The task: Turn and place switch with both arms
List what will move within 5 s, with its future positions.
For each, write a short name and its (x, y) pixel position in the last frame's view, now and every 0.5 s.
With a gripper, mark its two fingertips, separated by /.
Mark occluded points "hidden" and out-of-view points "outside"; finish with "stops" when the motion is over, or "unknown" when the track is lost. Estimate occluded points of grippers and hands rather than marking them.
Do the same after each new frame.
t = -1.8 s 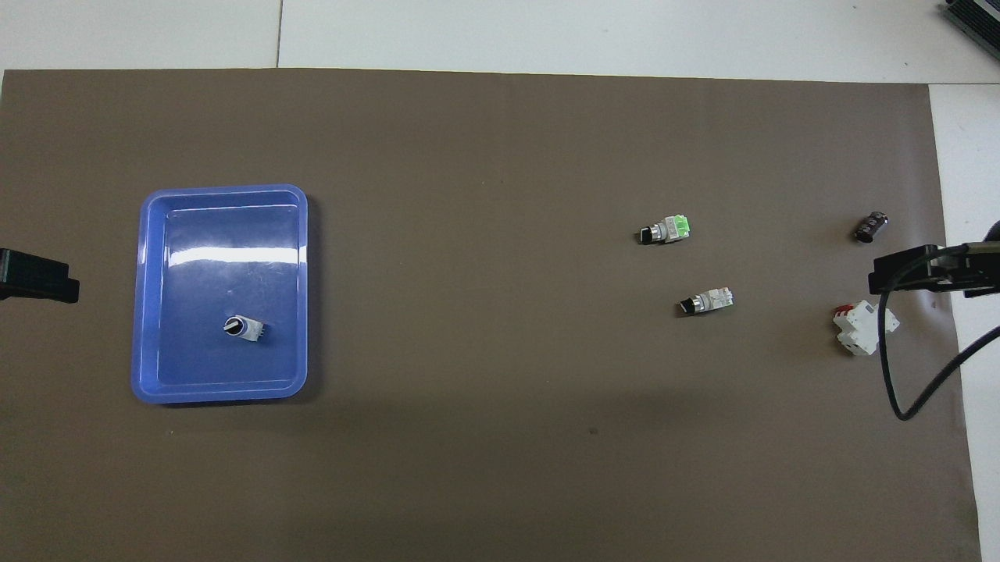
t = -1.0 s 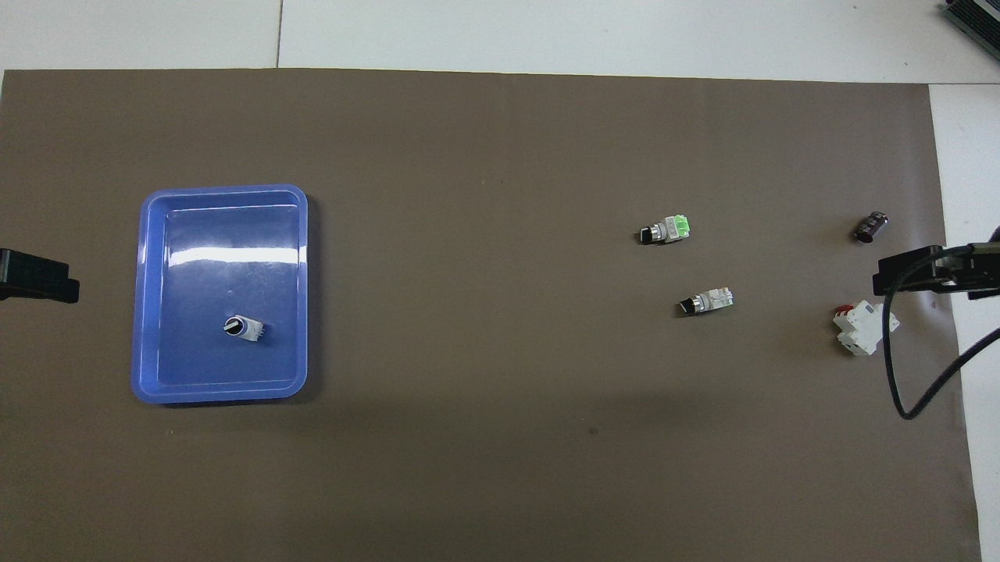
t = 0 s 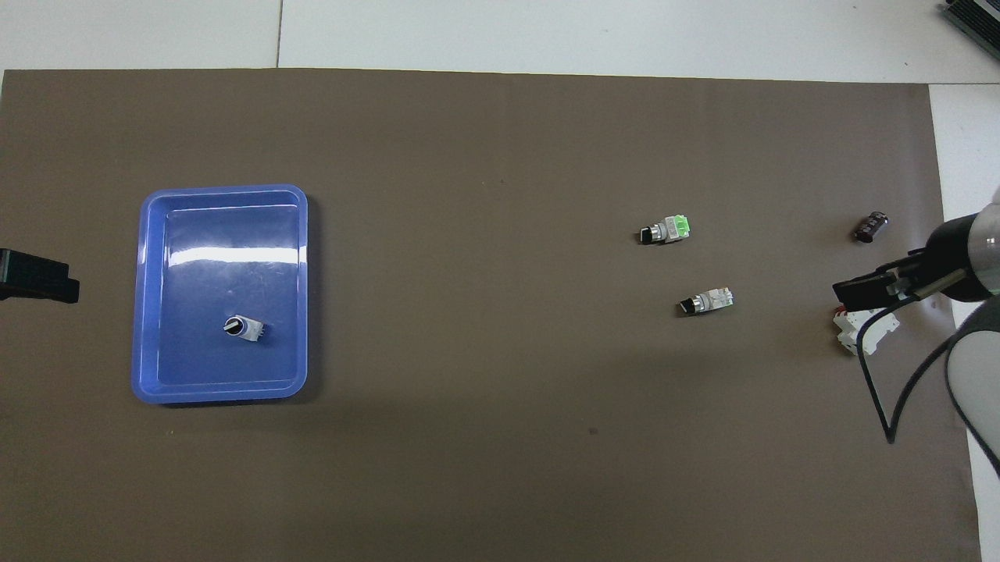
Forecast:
white rotary switch with black knob and orange back: (706, 301) (706, 301) (706, 301) (706, 301) (706, 303) (701, 307) (646, 303) (529, 288) (444, 296) (399, 312) (392, 315)
robot's left gripper: (63, 290)/outside (63, 290)/outside (63, 290)/outside (64, 290)/outside (65, 291)/outside (67, 292)/outside (73, 292)/outside (71, 292)/outside (146, 285)/(103, 300) (226, 262)/(208, 287) (303, 275)/(288, 301)
robot's right gripper: (912, 260)/(841, 291) (784, 261)/(763, 322) (720, 281)/(727, 339) (705, 275)/(719, 328) (704, 277)/(715, 320) (704, 295)/(711, 312) (644, 288)/(651, 308) (526, 271)/(529, 297) (446, 275)/(445, 305) (403, 296)/(401, 326) (399, 296)/(397, 326)

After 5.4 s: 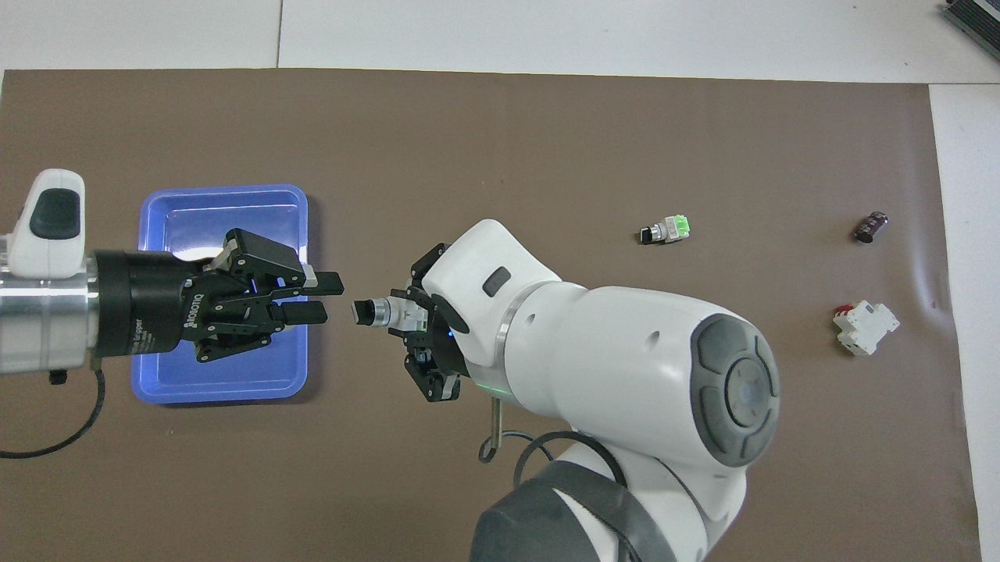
white rotary switch with black knob and orange back: (392, 314) (392, 313) (392, 312) (393, 312) (395, 310) (397, 308) (401, 309) (407, 308) (409, 303) stops
robot's left gripper: (335, 281)/(320, 309) (358, 294)/(342, 319) (363, 302)/(353, 317) (366, 301)/(359, 312) (369, 296)/(362, 307) (368, 299)/(364, 305) (370, 301)/(367, 307) (379, 299)/(377, 308) (377, 295)/(376, 305) (377, 291)/(379, 301) (378, 288)/(382, 297)
robot's right gripper: (398, 294)/(396, 325) (397, 293)/(395, 324) (397, 293)/(395, 324) (397, 293)/(395, 324) (400, 291)/(398, 321) (401, 289)/(399, 320) (403, 290)/(401, 321) (412, 290)/(410, 320) (412, 285)/(409, 316) (414, 280)/(411, 311) (415, 277)/(412, 308)

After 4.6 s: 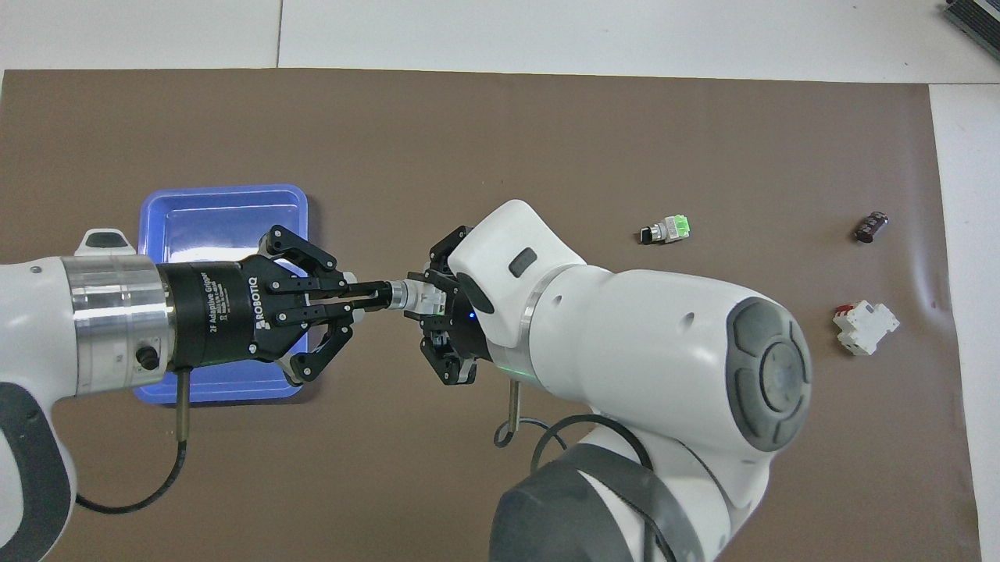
white rotary switch with black knob and orange back: (409, 295) (409, 295) (410, 294) (411, 290) (408, 291) (380, 303) (304, 321) (223, 336) (197, 339) (196, 332) (195, 328)
robot's left gripper: (378, 289)/(380, 298) (378, 288)/(382, 297) (377, 289)/(381, 297) (388, 286)/(392, 295) (383, 286)/(387, 294) (356, 301)/(359, 309) (280, 319)/(281, 327) (189, 331)/(187, 339) (176, 333)/(173, 340) (175, 323)/(173, 329) (166, 282)/(150, 325)
robot's right gripper: (414, 278)/(411, 309) (415, 277)/(412, 308) (414, 277)/(411, 308) (406, 267)/(394, 352) (419, 261)/(405, 349) (420, 261)/(406, 349) (510, 213)/(487, 294) (690, 141)/(651, 211) (761, 161)/(696, 208) (919, 203)/(833, 223) (950, 269)/(858, 268)

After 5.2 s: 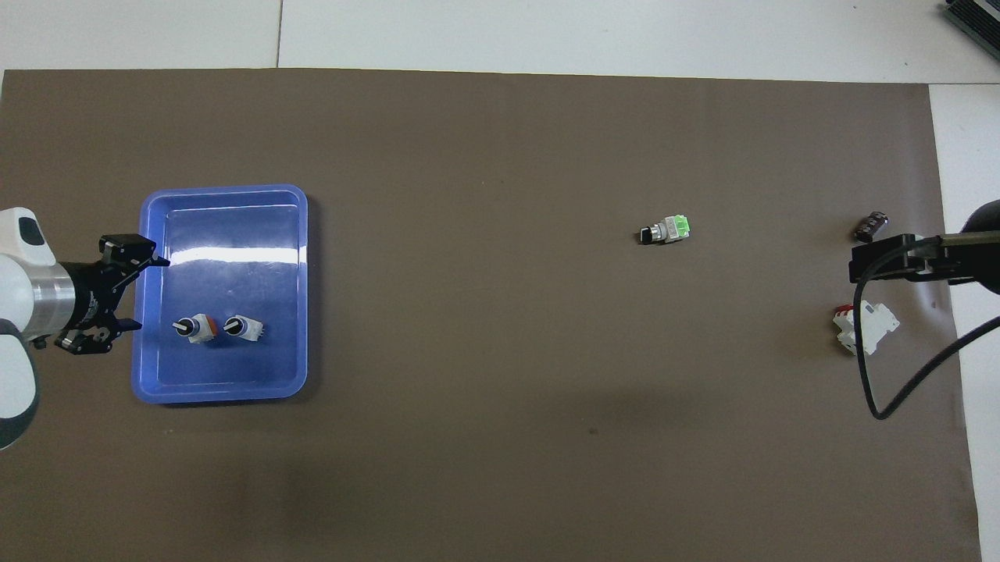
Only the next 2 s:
robot's left gripper: (157, 259)/(132, 317) (172, 219)/(118, 265) (131, 221)/(54, 232) (94, 222)/outside (84, 262)/outside
robot's right gripper: (950, 273)/(857, 271) (981, 274)/(887, 271) (976, 282)/(885, 277) (957, 285)/(867, 278) (956, 286)/(867, 280)

